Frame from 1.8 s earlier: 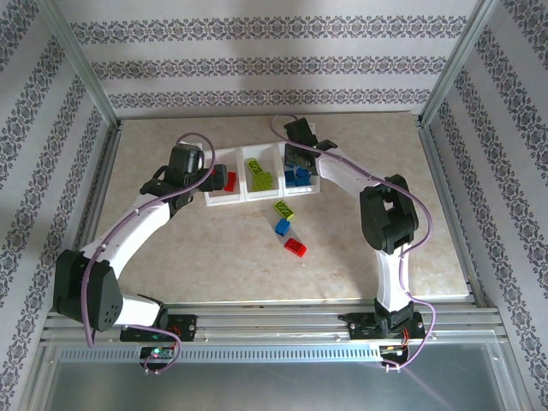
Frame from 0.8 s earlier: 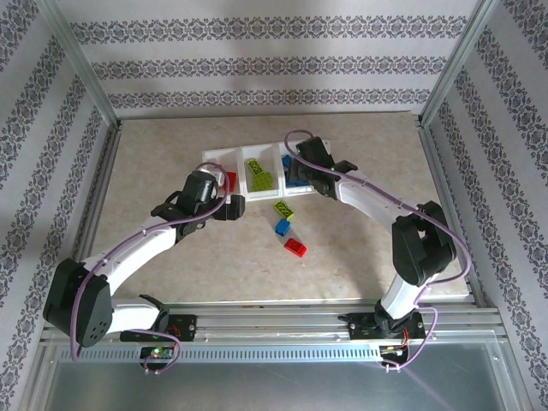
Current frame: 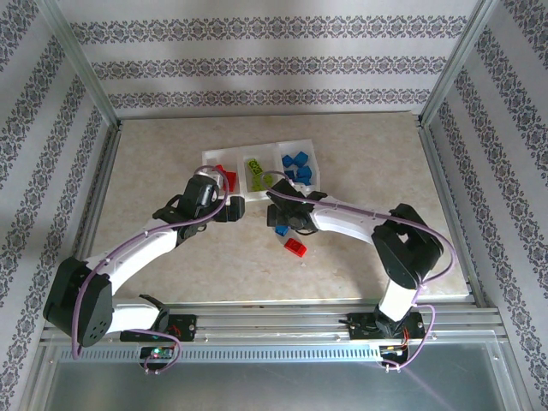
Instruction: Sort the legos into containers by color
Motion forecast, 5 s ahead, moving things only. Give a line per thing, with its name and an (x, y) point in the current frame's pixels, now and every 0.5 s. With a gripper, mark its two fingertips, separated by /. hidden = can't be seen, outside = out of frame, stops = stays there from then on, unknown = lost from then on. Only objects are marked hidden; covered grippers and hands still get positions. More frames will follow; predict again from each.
blue lego brick: (283, 227) (283, 227) hidden hidden hidden hidden hidden (292, 169) stops
robot's left gripper: (211, 202)/(239, 204) (209, 207)/(238, 208) (209, 207)/(238, 208) (209, 207)/(238, 207) (209, 207)/(238, 207) (211, 204)/(239, 204) (212, 203)/(241, 205) (221, 202)/(249, 207) (251, 209)/(274, 227) (287, 229)/(294, 260) (291, 234)/(288, 264)
robot's right gripper: (276, 217)/(303, 219) (275, 221)/(298, 223) (283, 227)/(302, 228) (286, 229)/(297, 229) (288, 220)/(296, 220) (298, 166)/(307, 167) (296, 160)/(304, 160) (290, 158)/(303, 159) (293, 157)/(310, 159) (311, 162)/(341, 167) (325, 167)/(356, 175)

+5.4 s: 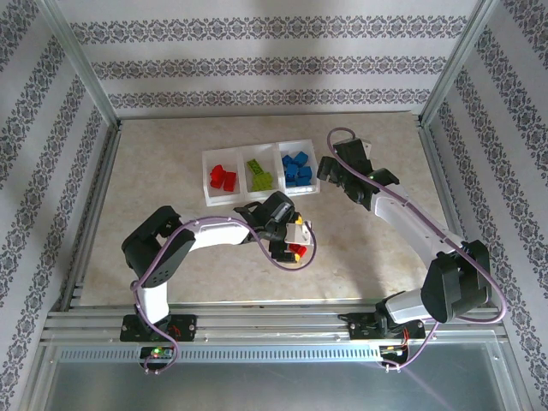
red lego brick: (295, 247) (295, 247) (296, 248) (297, 248) (285, 239) (253, 202) (233, 185) (227, 190) stops
robot's left gripper: (300, 228)/(297, 256) (296, 236)/(293, 260) (296, 243)/(294, 258) (293, 247)/(292, 257) (284, 243)/(286, 253) (245, 202)/(253, 209) (217, 176)/(227, 178) (216, 180)/(227, 182) (211, 171)/(227, 174) (193, 171)/(224, 173) (176, 172)/(207, 168)
robot's right gripper: (328, 167)/(358, 176) (329, 168)/(360, 178) (330, 168)/(360, 178) (331, 170)/(360, 180) (331, 174)/(360, 184) (324, 189)/(354, 199) (308, 200)/(338, 207) (294, 205)/(323, 209) (285, 212)/(314, 214) (280, 214)/(302, 212) (277, 211)/(294, 209)

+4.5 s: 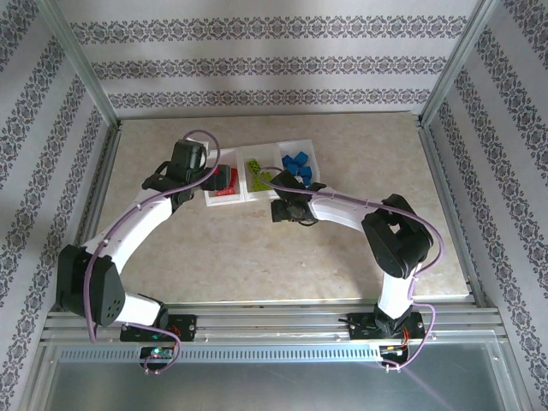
robot's left gripper: (192, 171)/(223, 173) (176, 172)/(207, 168) (172, 175)/(203, 169) (169, 177)/(200, 170) (169, 176)/(200, 170) (169, 176)/(201, 170) (169, 177)/(201, 171) (169, 177)/(200, 171) (168, 177)/(199, 171) (164, 176)/(195, 170) (151, 184)/(183, 175)
robot's right gripper: (280, 214)/(302, 212) (277, 211)/(294, 209) (277, 214)/(288, 212) (276, 219)/(283, 217) (262, 192)/(270, 191) (259, 177)/(267, 176) (259, 173)/(267, 171) (259, 172)/(269, 170) (258, 170)/(269, 168) (270, 162)/(283, 160) (303, 172)/(323, 172)

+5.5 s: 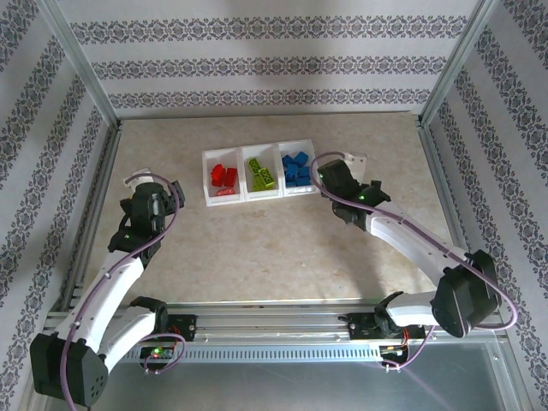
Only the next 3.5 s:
robot's left gripper: (138, 196)/(170, 185) (130, 201)/(161, 188) (131, 208)/(161, 197) (147, 201)/(177, 196) (158, 194)/(187, 193) (167, 189)/(195, 191) stops
robot's right gripper: (336, 181)/(368, 185) (365, 191)/(397, 201) (376, 195)/(407, 206) (375, 195)/(407, 204) (373, 196)/(405, 204) (369, 193)/(400, 200) (360, 192)/(390, 195) (357, 184)/(386, 185)

